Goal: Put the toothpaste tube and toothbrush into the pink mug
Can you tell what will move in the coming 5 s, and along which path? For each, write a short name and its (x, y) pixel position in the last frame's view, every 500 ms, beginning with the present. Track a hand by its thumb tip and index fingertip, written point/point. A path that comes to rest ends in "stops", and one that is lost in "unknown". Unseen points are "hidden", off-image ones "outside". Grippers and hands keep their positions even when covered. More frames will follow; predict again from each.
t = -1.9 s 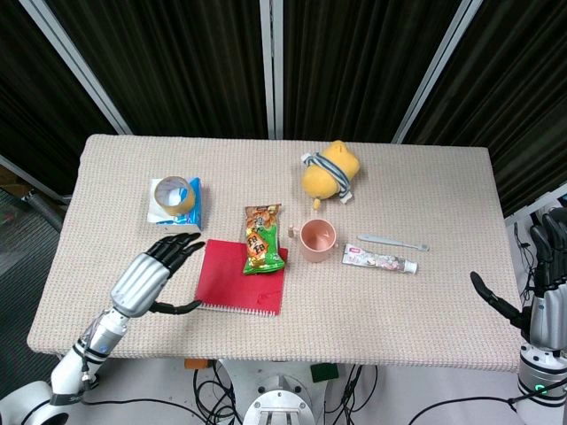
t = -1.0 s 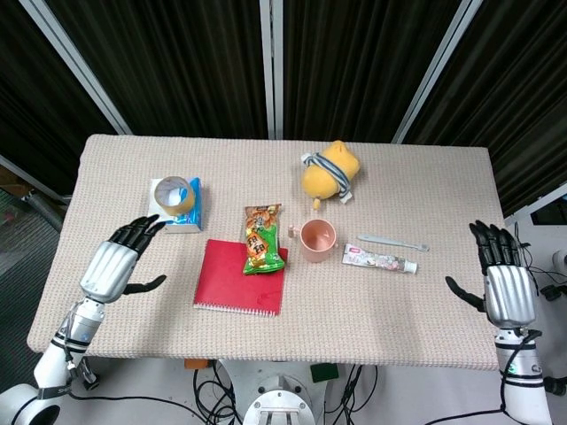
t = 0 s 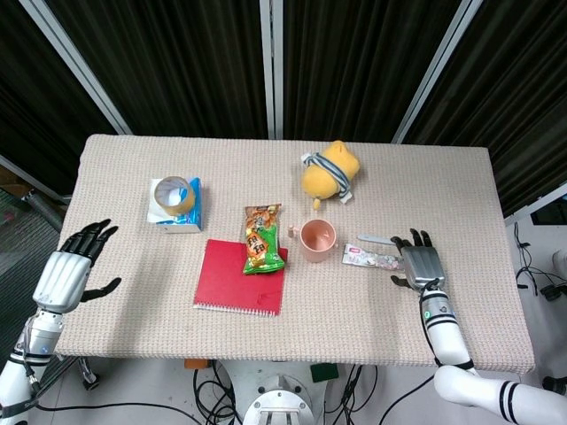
white toothpaste tube: (378, 259) (378, 259) (378, 259) (378, 258) (390, 253) (397, 224) (396, 195) (379, 196) (356, 214) (339, 224) (331, 231)
left robot hand: (120, 279)/(118, 227) (122, 281)/(123, 229) (122, 281)/(122, 229) (121, 281)/(122, 230) (121, 283)/(122, 232) (120, 284)/(120, 232) (118, 284)/(118, 233) (116, 285)/(115, 233) (113, 285)/(111, 234) (110, 286)/(107, 235) (105, 285)/(101, 235)
right robot hand: (391, 276)/(392, 238) (384, 274)/(384, 247) (382, 272)/(382, 251) (382, 268)/(383, 252) (395, 263)/(399, 249) (408, 236)/(408, 219) (405, 200)/(395, 194) (385, 199)/(371, 196) (363, 217)/(352, 207) (347, 226)/(336, 216) (339, 233)/(328, 223)

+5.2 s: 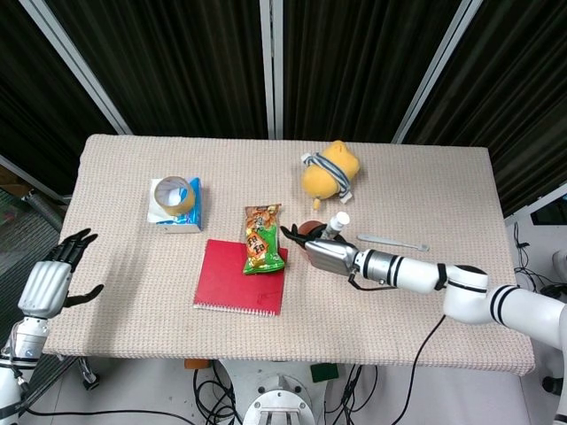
white toothpaste tube: (329, 234) (326, 232) (324, 230) (318, 224) stops
right robot hand: (337, 236)/(325, 227) (334, 235)/(321, 226) (332, 233)/(318, 224) (331, 232)/(309, 222) (325, 233)/(300, 223) (357, 219)/(342, 202) (408, 236)/(405, 210) (397, 248)/(396, 222) (389, 250)/(387, 228) (387, 249)/(386, 233) (387, 247)/(386, 235)

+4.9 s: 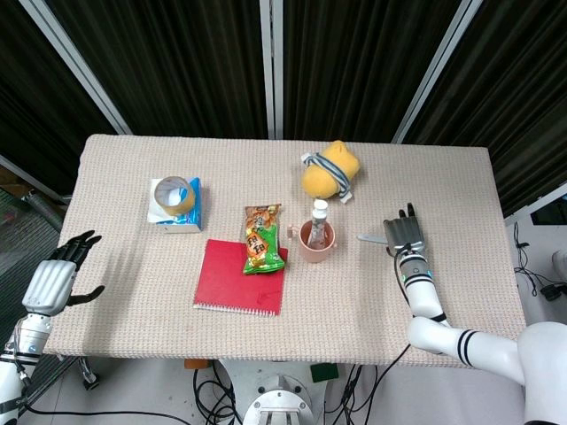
pale blue toothbrush: (392, 242) (392, 242) (392, 242) (392, 241) (392, 239) (391, 237) (394, 223) (392, 199) (370, 192) (345, 204) (330, 218)
right robot hand: (387, 247)/(386, 235) (388, 247)/(387, 235) (388, 247)/(387, 236) (388, 245)/(386, 235) (387, 243)/(386, 234) (386, 240)/(385, 231) (388, 227)/(386, 215) (388, 203)/(386, 190) (372, 196)/(375, 188) (347, 207)/(348, 203) (333, 219)/(330, 213)

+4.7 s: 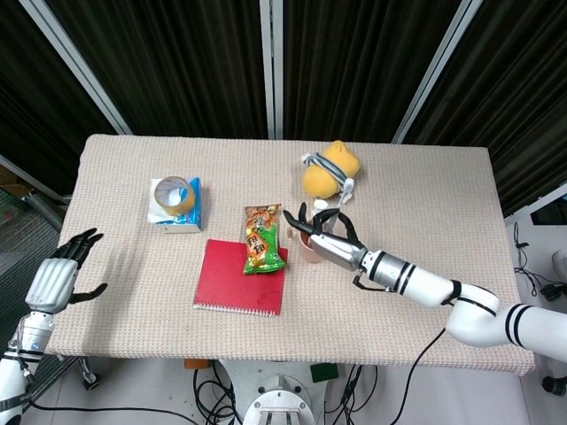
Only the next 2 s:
pale blue toothbrush: (336, 214) (325, 222) (320, 230) (330, 236) (330, 236)
left robot hand: (107, 284)/(103, 234) (101, 285)/(96, 235) stops
right robot hand: (339, 213)/(338, 210) (328, 223)/(322, 216) (318, 230)/(304, 219) (326, 226)/(302, 205) (365, 217)/(345, 180)

